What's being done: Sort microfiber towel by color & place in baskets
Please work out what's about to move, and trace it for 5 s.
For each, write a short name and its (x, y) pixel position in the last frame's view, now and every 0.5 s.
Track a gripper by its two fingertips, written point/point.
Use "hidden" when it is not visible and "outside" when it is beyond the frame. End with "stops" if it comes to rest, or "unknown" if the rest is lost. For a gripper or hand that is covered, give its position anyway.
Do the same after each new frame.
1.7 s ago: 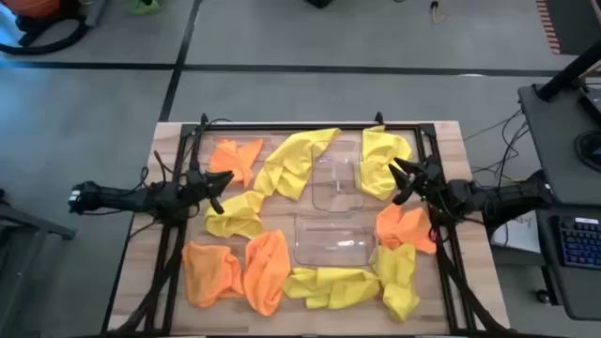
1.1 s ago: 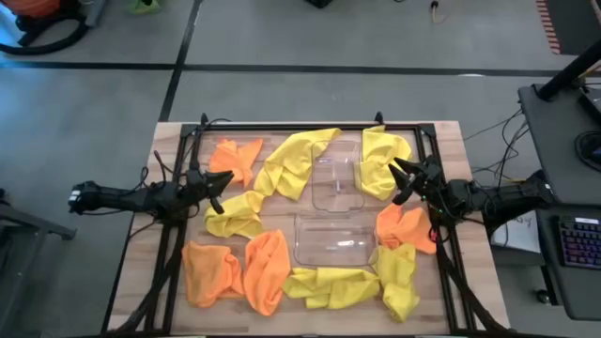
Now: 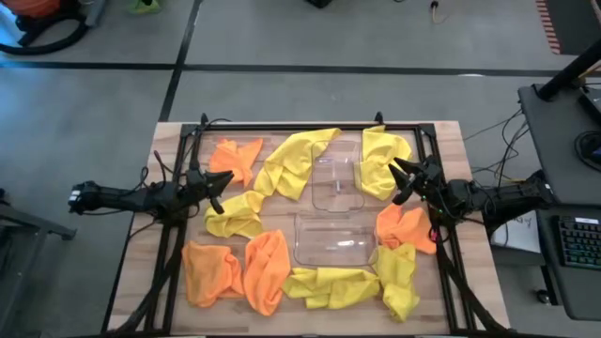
robot's left gripper: (233, 173)/(234, 175) (233, 173)/(234, 175) (233, 173)/(234, 175) (232, 171)/(233, 173) (225, 162)/(226, 164) (240, 167)/(241, 169) (245, 165)/(246, 167) (248, 162)/(250, 165) (242, 159)/(243, 161) stops
robot's right gripper: (386, 167)/(390, 161) (386, 167)/(390, 161) (386, 167)/(390, 161) (386, 167)/(390, 161) (389, 158)/(394, 153) (403, 164)/(409, 163) (395, 179)/(401, 177) (390, 165)/(399, 164) (391, 166)/(402, 164) (389, 172)/(400, 169) (389, 172)/(391, 172)

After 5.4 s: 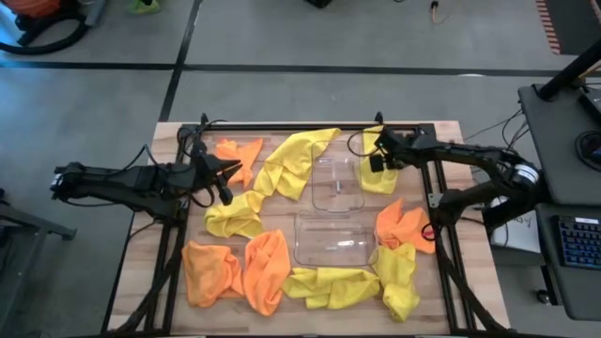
yellow microfiber towel: (381, 159) (383, 147) (375, 114) (361, 130) (347, 146) (334, 161) (331, 170) (332, 174) stops
robot's right gripper: (392, 159)/(392, 159) (393, 129)/(393, 129) (388, 104)/(388, 104) (365, 116)/(365, 116) (355, 135)/(356, 134) (339, 153)/(339, 153) (331, 162)/(331, 161) (342, 165)/(342, 165) (352, 162)/(352, 162) (341, 157)/(341, 157) (330, 170)/(330, 170)

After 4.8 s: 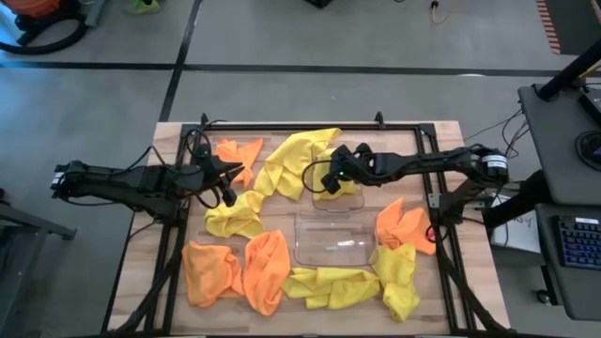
robot's left gripper: (243, 165)/(244, 167) (243, 165)/(244, 167) (244, 168)/(245, 170) (244, 170)/(245, 173) (244, 172)/(245, 174) (244, 175)/(245, 177) (244, 186)/(245, 188) (247, 199)/(248, 200) (248, 212)/(249, 214) (238, 218)/(239, 220) (235, 219)/(236, 221)
robot's right gripper: (334, 164)/(335, 164) (326, 176)/(326, 176) (326, 178)/(326, 178) (326, 178)/(326, 178) (324, 180)/(329, 176) (325, 179)/(334, 171) (331, 176)/(340, 168) (334, 181)/(342, 171) (333, 198)/(340, 187) (334, 211)/(340, 198) (334, 211)/(339, 198)

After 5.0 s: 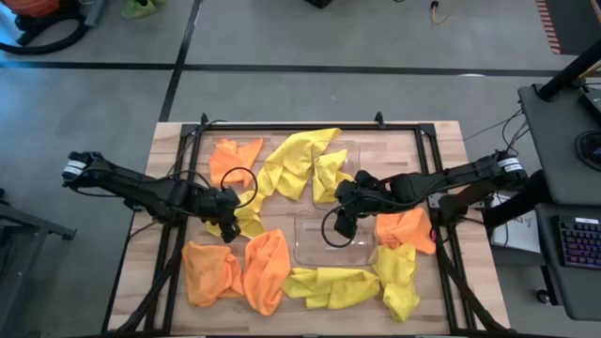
yellow microfiber towel: (237, 216) (237, 216) (237, 216) (238, 216) (239, 215) (248, 208) (265, 199) (283, 203) (288, 206) (291, 209) (294, 209)
robot's left gripper: (235, 219)/(236, 221) (230, 218)/(231, 220) (229, 216)/(232, 221) (228, 211)/(233, 219) (230, 213)/(231, 214) (238, 207)/(238, 207) (251, 192)/(251, 192) (272, 194)/(272, 194) (288, 193)/(288, 193) (296, 195)/(296, 195) (296, 194)/(296, 196)
robot's right gripper: (334, 211)/(339, 198) (334, 211)/(339, 198) (334, 211)/(339, 198) (334, 211)/(339, 198) (333, 211)/(338, 198) (334, 212)/(339, 200) (322, 211)/(327, 198) (307, 206)/(311, 191) (303, 210)/(307, 189) (298, 211)/(301, 195) (299, 203)/(299, 202)

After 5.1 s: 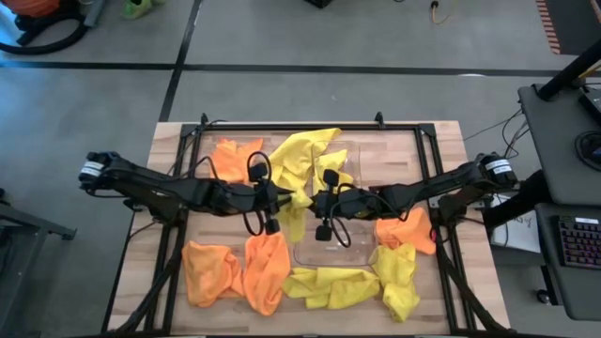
yellow microfiber towel: (295, 208) (325, 176) (334, 171) (332, 175) (332, 176) stops
robot's left gripper: (293, 192)/(294, 196) (280, 188)/(283, 200) (275, 187)/(278, 199) (272, 188)/(274, 200) (270, 188)/(273, 200) (268, 189)/(271, 200) (266, 189)/(270, 201) (261, 190)/(265, 201) (256, 192)/(261, 203) (252, 197)/(256, 208) (251, 199)/(256, 210)
robot's right gripper: (299, 202)/(300, 202) (329, 162)/(329, 162) (355, 154)/(355, 154) (348, 163)/(348, 163) (345, 165)/(345, 164) (343, 165)/(343, 165) (340, 166)/(340, 166) (340, 166)/(340, 166) (336, 175)/(337, 175) (334, 185)/(334, 185) (330, 189)/(334, 184)

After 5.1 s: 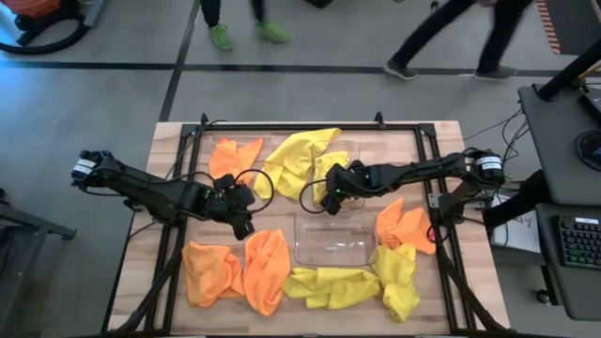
robot's left gripper: (251, 199)/(256, 210) (251, 199)/(256, 210) (251, 199)/(256, 210) (251, 199)/(256, 210) (251, 199)/(256, 210) (251, 199)/(256, 210) (251, 199)/(256, 210) (251, 200)/(256, 210) (251, 201)/(256, 212) (251, 201)/(256, 211) (243, 191)/(248, 199)
robot's right gripper: (329, 189)/(335, 183) (331, 180)/(338, 171) (329, 177)/(330, 175) (328, 183)/(328, 183) (326, 185)/(326, 185) (327, 186)/(330, 181) (329, 185)/(336, 177) (337, 185)/(344, 177) (335, 186)/(346, 175) (329, 184)/(341, 170) (327, 188)/(338, 172)

